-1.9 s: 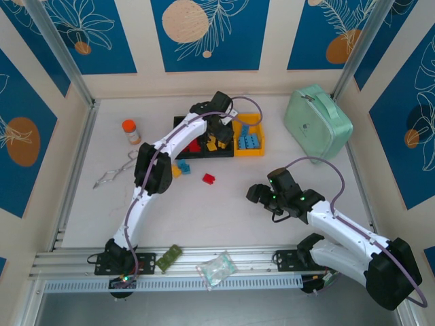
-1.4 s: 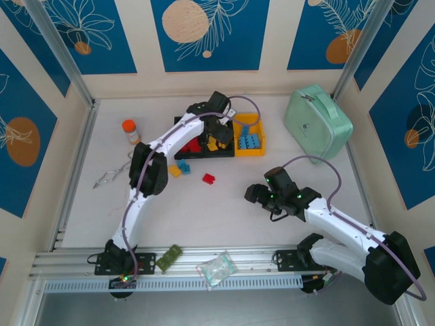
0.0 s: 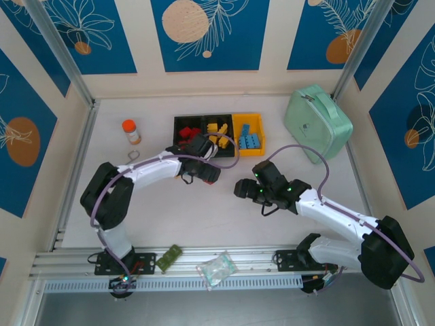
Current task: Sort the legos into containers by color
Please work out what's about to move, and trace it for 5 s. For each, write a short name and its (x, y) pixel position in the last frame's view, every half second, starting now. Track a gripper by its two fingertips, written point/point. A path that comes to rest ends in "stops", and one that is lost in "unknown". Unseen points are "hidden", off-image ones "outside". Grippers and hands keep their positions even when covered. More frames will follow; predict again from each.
red lego brick: (209, 179) hidden (206, 179) (206, 179) (206, 179) hidden hidden hidden hidden (193, 143) (193, 143)
robot's left gripper: (199, 168)/(215, 175) (200, 176)/(213, 181) (202, 175)/(212, 179) (199, 156)/(214, 162) (200, 173)/(216, 180) (202, 177)/(210, 181) (201, 170)/(209, 173) (189, 136)/(198, 139) (187, 128)/(196, 130) (179, 132)/(193, 135) (163, 155)/(183, 159)
robot's right gripper: (239, 190)/(255, 194) (240, 191)/(256, 196) (241, 192)/(257, 197) (241, 192)/(257, 196) (241, 191)/(257, 196) (243, 190)/(259, 195) (243, 190)/(259, 196) (241, 193)/(257, 198) (239, 191)/(255, 197) (237, 186)/(253, 191) (238, 179)/(254, 182)

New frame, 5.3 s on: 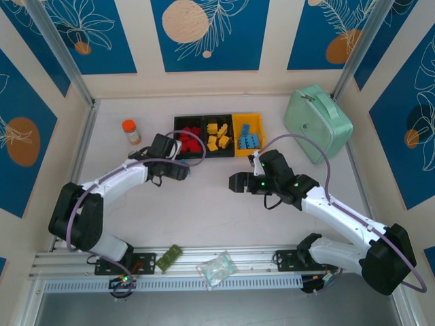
yellow lego brick: hidden hidden hidden hidden hidden (192, 145) (220, 144) stops
robot's left gripper: (162, 163)/(182, 170) (161, 165)/(179, 173) (165, 169)/(180, 177) (169, 171)/(176, 176) (166, 166)/(174, 171) (194, 145)/(202, 149) (213, 138)/(221, 143) (211, 134)/(222, 142) (204, 131)/(217, 139) (177, 155)/(194, 161) (145, 182)/(166, 179)
robot's right gripper: (231, 182)/(246, 183) (230, 185)/(245, 185) (231, 186)/(246, 186) (233, 186)/(248, 187) (234, 185)/(249, 187) (235, 183)/(250, 185) (240, 181)/(255, 183) (241, 182)/(256, 184) (240, 182)/(256, 185) (221, 181)/(238, 181) (194, 176)/(211, 173)

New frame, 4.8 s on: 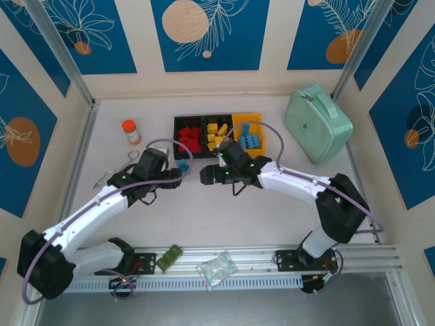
blue lego brick: (186, 169) hidden hidden hidden hidden hidden hidden (240, 132) hidden hidden (239, 132)
robot's left gripper: (157, 173)/(176, 174) (139, 191)/(160, 184) (141, 198)/(161, 190) (144, 199)/(163, 191) (154, 197)/(171, 190) (177, 193)/(194, 189) (179, 192)/(196, 187) (178, 192)/(194, 187) (168, 193)/(185, 187) (152, 198)/(170, 189) (151, 200)/(168, 192)
robot's right gripper: (205, 177)/(222, 175) (184, 174)/(201, 170) (184, 173)/(196, 170) (187, 173)/(195, 171) (198, 176)/(205, 173) (230, 158)/(238, 158) (244, 132)/(251, 133) (239, 125)/(250, 127) (230, 137)/(244, 139) (194, 166)/(210, 163) (178, 170)/(194, 165)

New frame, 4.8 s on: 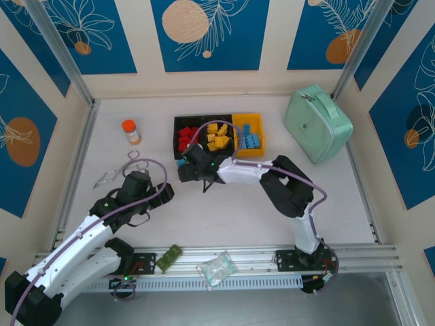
blue lego brick: (181, 164) hidden hidden hidden hidden hidden (245, 132) hidden hidden hidden (244, 132)
robot's left gripper: (151, 199)/(169, 190) (150, 202)/(168, 193) (150, 203)/(167, 194) (162, 199)/(178, 190) (186, 189)/(202, 184) (198, 180)/(215, 176) (197, 182)/(214, 178) (191, 180)/(208, 177) (157, 168)/(180, 164) (120, 154)/(146, 150) (124, 160)/(148, 160)
robot's right gripper: (185, 173)/(201, 169) (174, 166)/(189, 162) (178, 165)/(185, 163) (190, 166)/(196, 164) (228, 148)/(235, 148) (250, 128)/(257, 130) (247, 124)/(259, 126) (245, 128)/(259, 131) (248, 143)/(269, 145) (268, 144)/(293, 147) (275, 156)/(299, 155)

